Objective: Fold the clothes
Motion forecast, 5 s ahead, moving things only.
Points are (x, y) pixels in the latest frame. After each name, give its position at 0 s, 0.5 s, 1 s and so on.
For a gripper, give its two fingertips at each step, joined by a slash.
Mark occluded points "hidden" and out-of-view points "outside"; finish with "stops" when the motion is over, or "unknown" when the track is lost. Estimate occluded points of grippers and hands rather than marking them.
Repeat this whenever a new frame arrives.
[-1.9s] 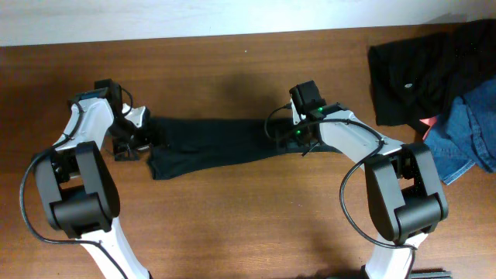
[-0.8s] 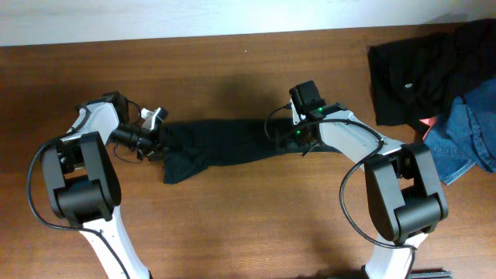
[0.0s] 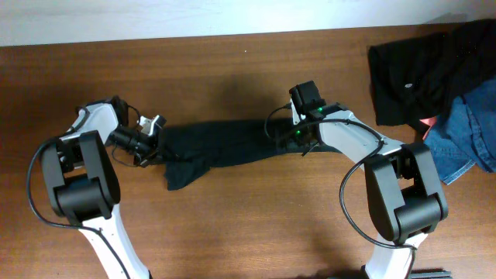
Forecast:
black shirt with white logo: (237, 146) (230, 144) (227, 140) (225, 136) (222, 133) (232, 133) (242, 133) (249, 133) stops
robot's left gripper: (179, 159)/(179, 158) (157, 150)/(157, 150) (125, 138)/(126, 137) (122, 118)/(123, 118) (168, 108)/(169, 108) (201, 111)/(202, 111) (223, 115)/(224, 115) (244, 123)/(245, 123) (239, 122)/(257, 130) (260, 112)/(280, 119) (213, 104)/(243, 110)
robot's right gripper: (279, 142)/(310, 137) (277, 129)/(310, 125) (312, 131)/(347, 136) (322, 141)/(355, 151) (321, 144)/(354, 153) (321, 144)/(353, 153) (320, 145)/(353, 154) (320, 145)/(353, 153) (320, 145)/(353, 153) (320, 144)/(353, 152) (318, 140)/(346, 145)

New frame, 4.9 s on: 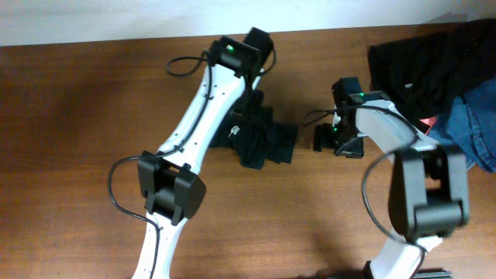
robot's left gripper: (223, 108)/(248, 115) (196, 106)/(224, 108) (201, 127)/(227, 129) (202, 124)/(227, 127) stops
robot's right gripper: (317, 148)/(344, 153) (298, 127)/(330, 129) (256, 123)/(289, 124) (248, 132)/(281, 137) (246, 127)/(275, 136) (246, 129)/(271, 137) (253, 135)/(263, 139) (268, 131)/(279, 134) (280, 135)/(290, 137) (299, 121)/(309, 123) (258, 129)/(258, 129)

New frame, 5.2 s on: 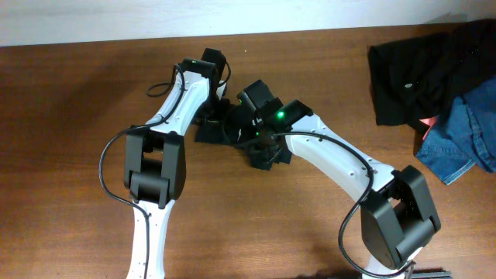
robot's right gripper: (254, 141)/(254, 141) (252, 160)/(262, 152) (252, 166)/(261, 154) (256, 172)/(265, 160) (254, 169)/(265, 152) (256, 171)/(265, 156) (255, 171)/(264, 155) (255, 171)/(265, 151) (255, 167)/(263, 151) (262, 162)/(264, 157) (273, 150)/(273, 150)

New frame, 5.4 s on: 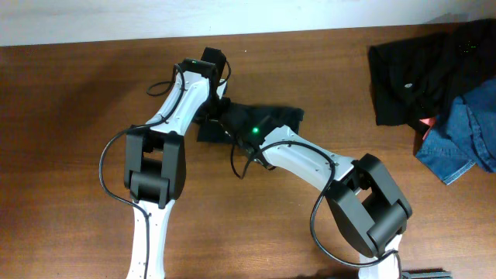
robot's right gripper: (275, 137)/(275, 137) (279, 123)/(279, 123) (284, 147)/(284, 147) (288, 163)/(288, 163) (308, 150)/(309, 149) (271, 123)/(271, 123) (278, 142)/(278, 142) (312, 138)/(312, 138) (281, 108)/(281, 108) (280, 127)/(280, 127) (293, 126)/(293, 126)

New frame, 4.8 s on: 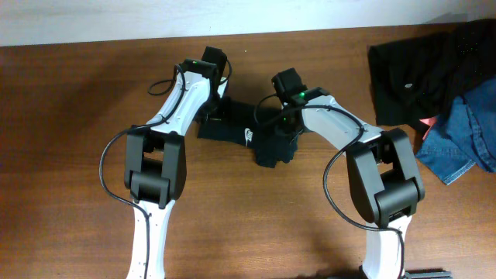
robot's left gripper: (203, 117)/(231, 119) (197, 113)/(229, 117) (203, 87)/(235, 91) (260, 123)/(260, 123) (261, 127)/(261, 127) (261, 127)/(261, 127) (261, 131)/(261, 131) (262, 131)/(262, 131) (262, 131)/(262, 131) (255, 128)/(255, 128) (204, 117)/(204, 117)
robot's right gripper: (289, 128)/(289, 128) (293, 125)/(293, 125) (281, 117)/(303, 115) (283, 131)/(283, 131) (278, 140)/(278, 140) (329, 138)/(329, 138) (314, 138)/(314, 138) (278, 139)/(279, 139) (280, 151)/(280, 151) (283, 150)/(283, 150) (284, 149)/(284, 149)

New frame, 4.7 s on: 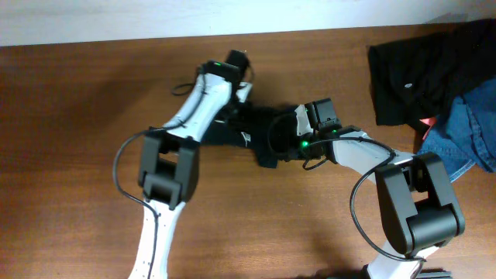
black shirt with white logo: (252, 132) (252, 132) (254, 132) (256, 133) (257, 133) (258, 133) (258, 132) (259, 132) stops
robot's left gripper: (234, 123)/(234, 123) (189, 111)/(189, 111) (218, 104)/(218, 104) (218, 112)/(218, 112) (221, 118)/(221, 118) (219, 110)/(219, 110) (226, 89)/(231, 89) (278, 114)/(296, 121) (280, 134)/(309, 142) (279, 138)/(307, 145) (283, 142)/(294, 144)
robot's right gripper: (284, 150)/(284, 150) (284, 149)/(284, 149) (281, 148)/(285, 148) (273, 126)/(292, 125) (276, 128)/(296, 127) (297, 122)/(322, 122) (333, 113)/(365, 124) (391, 133)/(421, 154) (395, 133)/(425, 156) stops

